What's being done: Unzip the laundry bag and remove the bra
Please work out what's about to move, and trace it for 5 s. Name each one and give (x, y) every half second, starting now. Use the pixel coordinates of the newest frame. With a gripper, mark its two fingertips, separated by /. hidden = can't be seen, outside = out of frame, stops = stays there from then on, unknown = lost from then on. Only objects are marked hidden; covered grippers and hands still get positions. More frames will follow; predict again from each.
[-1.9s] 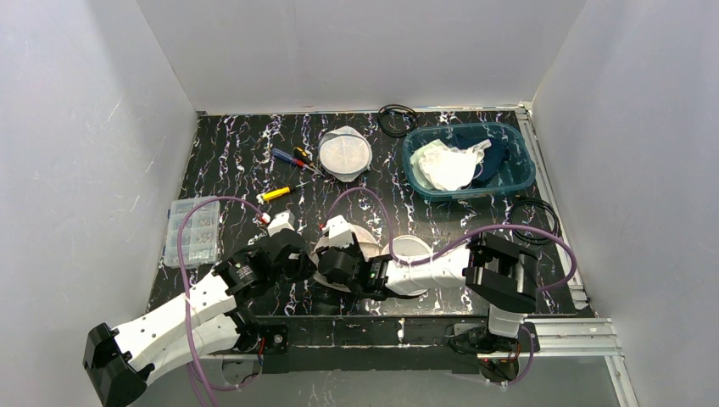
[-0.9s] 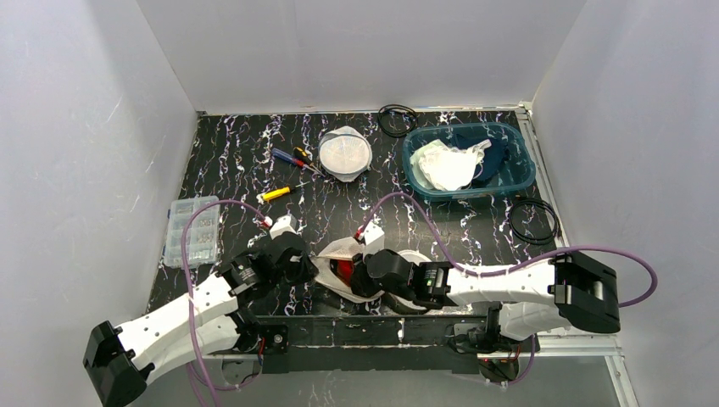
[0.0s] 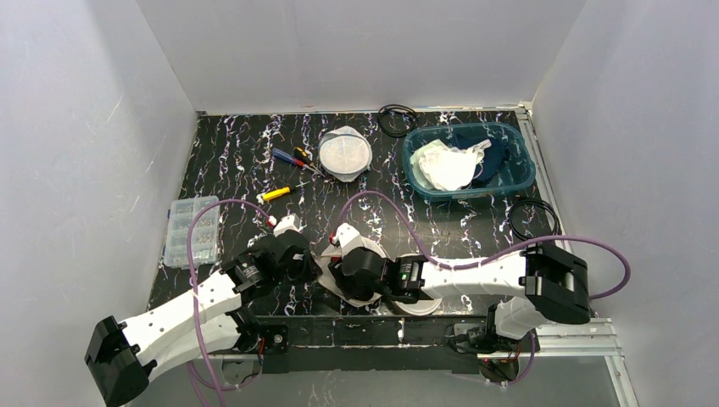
white mesh laundry bag with round lid: (379, 278) (381, 281) (384, 291) (380, 294) (369, 287) stops
red bra: (346, 271) (344, 272) (348, 269) (353, 256) hidden (494, 139) (494, 146) (482, 162) stops
orange bra: hidden hidden hidden (354, 282) (341, 273) (337, 270) stops
robot's left gripper: (319, 270)/(321, 270) (320, 271)/(321, 270) (324, 262)/(325, 262) (323, 261)/(325, 260) (312, 245)/(314, 245) (311, 251)/(312, 250) (313, 254)/(314, 253) (315, 255)/(316, 254) (314, 257)/(315, 256) (308, 260)/(310, 259) (304, 265)/(305, 265)
robot's right gripper: (337, 282)/(351, 270) (347, 280)/(347, 280) (352, 289)/(352, 289) (368, 252)/(368, 252) (451, 160)/(451, 160) (480, 138)/(480, 138) (480, 149)/(480, 149) (459, 146)/(484, 148) (470, 141)/(484, 147) (438, 146)/(459, 152) (342, 261)/(352, 251)

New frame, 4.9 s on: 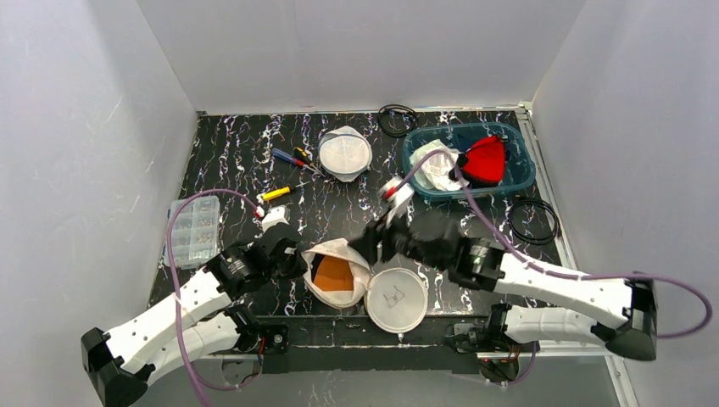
orange bra: (333, 273) hidden hidden hidden hidden hidden (331, 275) (336, 275) (338, 277) (335, 282) (331, 288)
robot's left gripper: (304, 264)/(306, 264) (303, 270)/(304, 269) (295, 282)/(297, 282) (286, 284)/(288, 284) (285, 284)/(286, 283) (288, 284)/(289, 283) (294, 286)/(296, 286) (295, 289)/(296, 288) (296, 289)/(297, 288) (300, 286)/(301, 286) (300, 282)/(301, 281)
robot's right gripper: (349, 240)/(363, 229) (326, 286)/(336, 278) (319, 286)/(341, 272) (305, 288)/(326, 271) (309, 281)/(319, 274) (337, 278)/(340, 276) (320, 290)/(338, 276) (308, 286)/(329, 272) (314, 281)/(330, 272) (329, 274)/(329, 274) (328, 289)/(328, 289)

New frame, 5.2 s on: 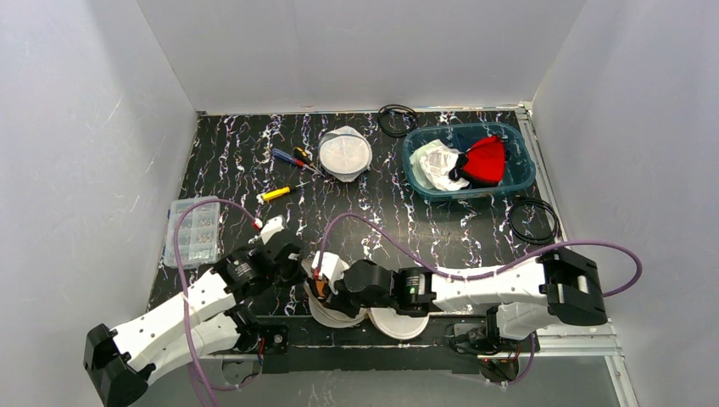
white mesh laundry bag with round lid: (367, 301) (365, 299) (369, 285) (375, 270) stops
orange bra: (329, 291) (339, 274) (344, 251) (355, 225) (407, 184) hidden hidden hidden hidden (511, 136) (500, 135)
robot's left gripper: (304, 274)/(306, 273) (309, 271)/(310, 271) (314, 263)/(316, 262) (320, 256)/(322, 255) (309, 262)/(327, 253) (287, 260)/(312, 250) (267, 266)/(291, 254) (276, 268)/(300, 255) (294, 263)/(321, 258) (303, 264)/(327, 259) (301, 264)/(326, 259)
robot's right gripper: (325, 302)/(325, 302) (332, 288)/(332, 288) (353, 245)/(353, 245) (348, 224)/(348, 224) (401, 183)/(401, 183) (442, 144)/(442, 144) (490, 135)/(490, 135) (501, 130)/(501, 130) (501, 127)/(501, 127) (504, 139)/(504, 139) (487, 124)/(487, 124)

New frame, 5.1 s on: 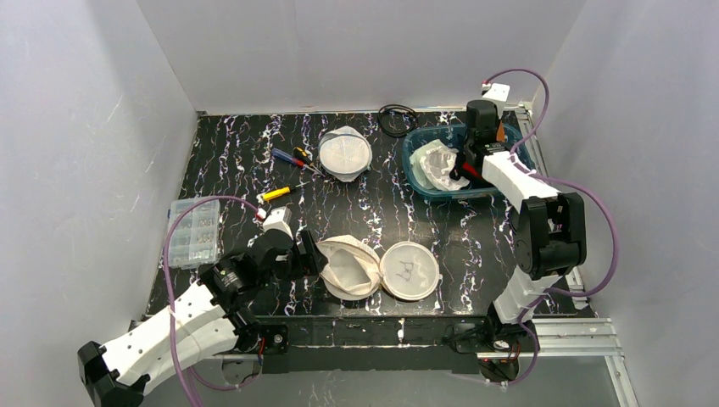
orange bra: (495, 135) (489, 149) (483, 153) (480, 161) (479, 171) (475, 169) (475, 171) hidden (479, 169) stops
robot's left gripper: (301, 263)/(326, 259) (305, 267)/(329, 262) (305, 266)/(329, 262) (299, 270)/(324, 266) (294, 269)/(320, 267) (293, 268)/(319, 267) (285, 263)/(313, 263) (281, 257)/(315, 259) (299, 242)/(323, 251) (313, 244)/(318, 246) (318, 258)/(320, 258)
robot's right gripper: (484, 130)/(484, 130) (476, 149)/(476, 149) (462, 153)/(479, 154) (468, 123)/(487, 129) (470, 154)/(474, 157) (467, 163)/(471, 166) (461, 150)/(478, 160) (405, 201)/(423, 199) (417, 253)/(433, 253) (424, 259)/(441, 262) (429, 268)/(445, 273)

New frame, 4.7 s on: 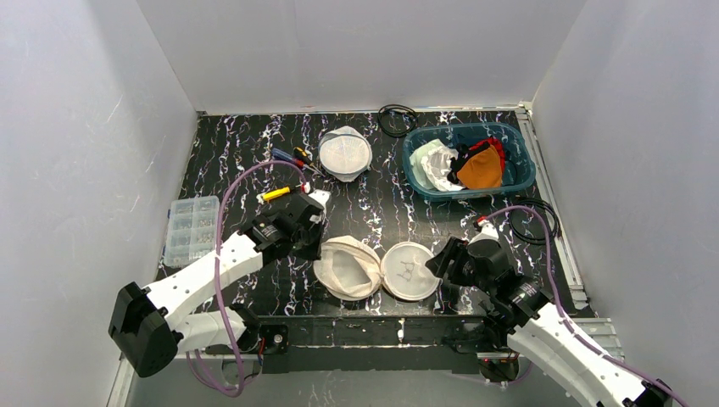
white mesh laundry bag with round lid: (377, 269) (377, 271) (377, 270) (370, 264) (360, 263) (362, 268) (360, 268) (359, 255) (363, 231) (372, 221) (376, 230)
robot's left gripper: (318, 251)/(320, 252) (317, 260)/(319, 260) (322, 265)/(324, 265) (328, 252)/(330, 252) (322, 257)/(324, 257) (320, 264)/(321, 264) (319, 264)/(321, 264) (317, 267)/(319, 266) (317, 240)/(318, 239) (331, 230)/(332, 230) (326, 233)/(343, 236)
robot's right gripper: (427, 263)/(445, 268) (432, 270)/(446, 275) (435, 273)/(436, 273) (430, 202)/(430, 202) (424, 239)/(438, 239) (413, 257)/(430, 257) (409, 254)/(417, 253) (412, 249)/(412, 249) (409, 178)/(409, 178) (422, 181)/(422, 181) (423, 206)/(423, 206)

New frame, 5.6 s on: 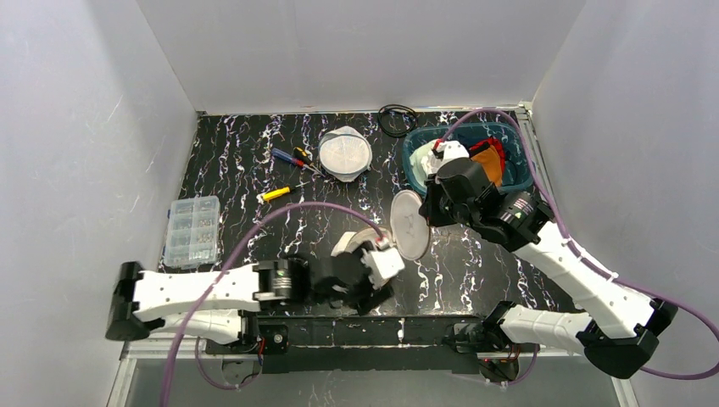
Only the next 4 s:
robot's left gripper: (374, 266)/(386, 292) (374, 259)/(386, 281) (369, 254)/(386, 272) (367, 259)/(376, 265) (357, 250)/(366, 255) (342, 254)/(365, 267) (336, 283)/(359, 277) (340, 274)/(355, 266) (345, 266)/(347, 265)
robot's right gripper: (421, 210)/(421, 210) (423, 206)/(423, 206) (428, 223)/(428, 223) (433, 222)/(433, 222) (440, 221)/(440, 221) (443, 226)/(443, 226) stops

